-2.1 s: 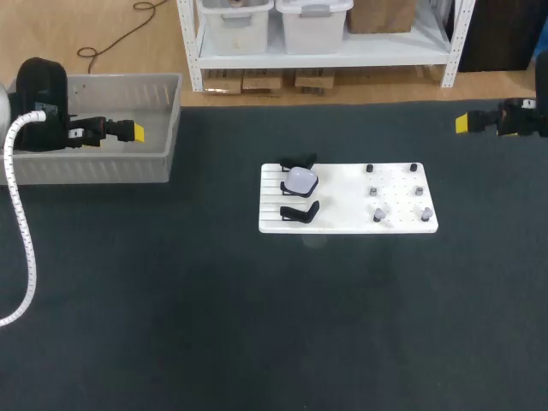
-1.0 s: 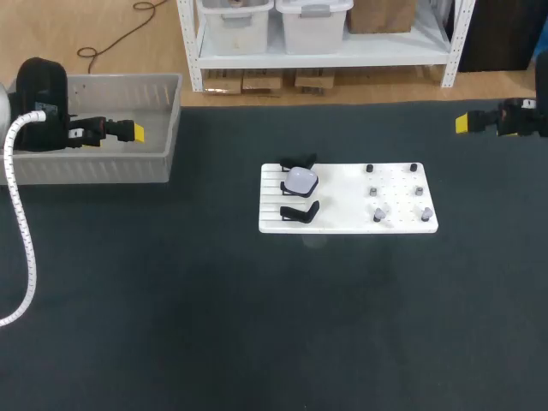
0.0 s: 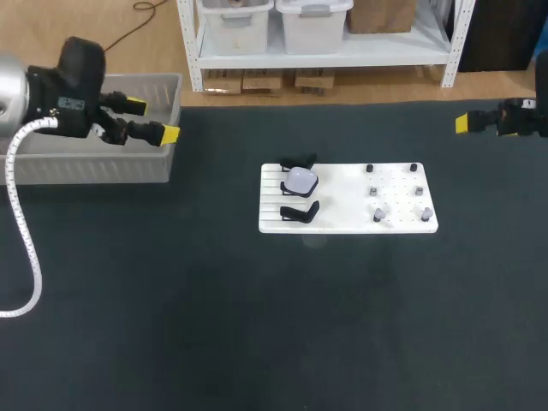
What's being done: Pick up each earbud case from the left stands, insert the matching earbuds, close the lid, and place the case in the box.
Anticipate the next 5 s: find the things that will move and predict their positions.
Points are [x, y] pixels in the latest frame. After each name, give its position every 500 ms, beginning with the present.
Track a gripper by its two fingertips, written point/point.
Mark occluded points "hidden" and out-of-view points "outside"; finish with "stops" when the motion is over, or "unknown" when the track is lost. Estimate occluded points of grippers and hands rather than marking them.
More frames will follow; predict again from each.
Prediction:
robot's left gripper: [146, 110]/[174, 133] [190, 113]/[197, 153] [224, 135]/[224, 172] [250, 154]/[246, 186] [270, 164]/[263, 196] [282, 167]/[277, 196] [289, 167]/[285, 193] [293, 170]/[288, 193] [296, 173]/[293, 191] stops

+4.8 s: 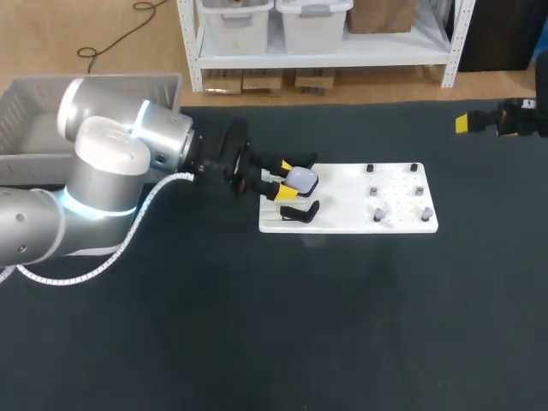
lavender earbud case: [301, 180] [301, 179] [301, 179] [299, 173] [290, 149] [279, 141] [275, 143] [280, 149] [284, 155] [286, 159] [285, 161]
robot's left gripper: [297, 177]/[295, 193] [298, 177]/[298, 191] [299, 179]/[298, 189] [297, 173]/[297, 182] [287, 144]/[287, 154] [278, 138]/[277, 148] [273, 141]/[273, 151] [280, 144]/[280, 154] [286, 152]/[286, 162] [285, 160]/[284, 170] [284, 161]/[283, 171]
robot's right gripper: [459, 128]/[498, 131] [459, 128]/[498, 131] [459, 128]/[498, 131] [459, 128]/[498, 131] [459, 128]/[498, 131] [459, 128]/[498, 131] [459, 128]/[498, 131] [456, 130]/[494, 133] [433, 147]/[469, 146] [392, 172]/[430, 161] [357, 184]/[399, 172]

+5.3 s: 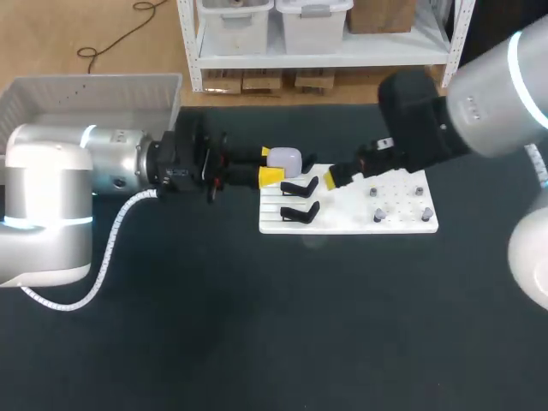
robot's right gripper: [331, 184]/[375, 171] [302, 185]/[346, 171] [291, 177]/[334, 164] [288, 174]/[332, 162] [292, 169]/[336, 158] [293, 149]/[337, 139] [326, 141]/[372, 124] [392, 167]/[442, 149] [413, 204]/[461, 182] [416, 221]/[453, 203] [420, 219]/[439, 209]

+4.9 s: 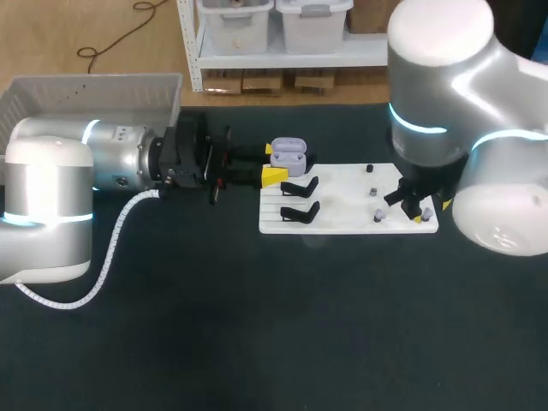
lavender earbud case: [289, 158] [289, 158] [289, 158] [289, 158] [289, 158] [289, 158] [289, 158] [289, 158] [290, 159] [294, 161] [306, 175]
lavender earbud: [427, 213] [427, 213] [427, 213] [427, 213] [427, 213] [428, 212] [420, 202] [401, 179] [388, 166] [386, 167] [374, 169]
robot's left gripper: [289, 159]/[287, 171] [288, 159]/[287, 171] [288, 159]/[287, 171] [288, 159]/[287, 171] [288, 159]/[287, 171] [288, 159]/[287, 171] [288, 159]/[287, 171] [288, 159]/[287, 171] [288, 159]/[287, 171] [292, 161]/[290, 173] [308, 178]/[306, 190]
robot's right gripper: [419, 218]/[439, 207] [421, 219]/[439, 209] [423, 218]/[439, 209] [423, 220]/[440, 211] [424, 220]/[439, 212] [427, 218]/[435, 214] [424, 207]/[434, 203] [416, 189]/[427, 186] [386, 173]/[398, 171] [386, 171]/[398, 169] [371, 174]/[383, 174]

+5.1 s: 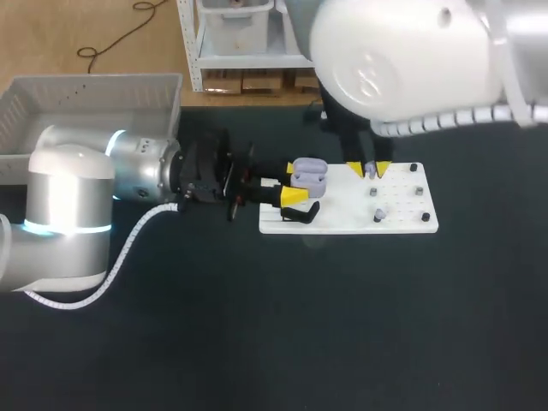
lavender earbud case: [309, 178] [311, 180] [312, 181] [314, 181] [314, 181] [314, 181] [314, 181] [314, 181] [303, 176] [292, 172] [289, 170]
lavender earbud: [371, 170] [357, 169] [345, 168] [328, 167] [321, 166] [319, 170] [320, 171] [322, 174] [311, 173] [300, 171] [296, 169]
robot's left gripper: [310, 179]/[307, 191] [312, 182]/[310, 194] [313, 182]/[311, 193] [314, 182]/[313, 194] [314, 182]/[313, 194] [314, 182]/[314, 194] [314, 182]/[314, 194] [314, 182]/[313, 194] [313, 182]/[313, 193] [292, 173]/[290, 185] [288, 170]/[286, 182]
robot's right gripper: [368, 174]/[380, 174] [350, 174]/[362, 174] [343, 172]/[355, 171] [327, 170]/[338, 170] [320, 171]/[331, 172] [318, 174]/[329, 175] [319, 175]/[330, 177] [321, 177]/[332, 178] [298, 163]/[346, 169] [338, 175]/[379, 178] [360, 194]/[404, 201]

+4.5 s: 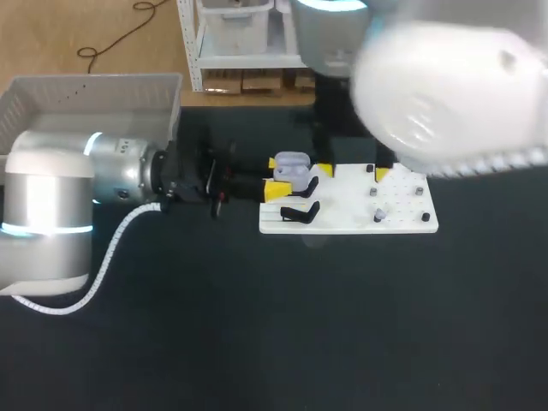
lavender earbud: [380, 214] [380, 214] [380, 214] [380, 214] [380, 214] [380, 214] [380, 214] [380, 214] [382, 212] [384, 209] [389, 183]
robot's right gripper: [338, 175]/[379, 178] [360, 194]/[404, 201] [369, 215]/[412, 221] [369, 222]/[398, 225] [377, 217]/[401, 220] [377, 215]/[397, 218] [375, 216]/[391, 219] [377, 217]/[390, 219] [379, 216]/[388, 218] [381, 210]/[390, 212] [384, 186]/[394, 188]

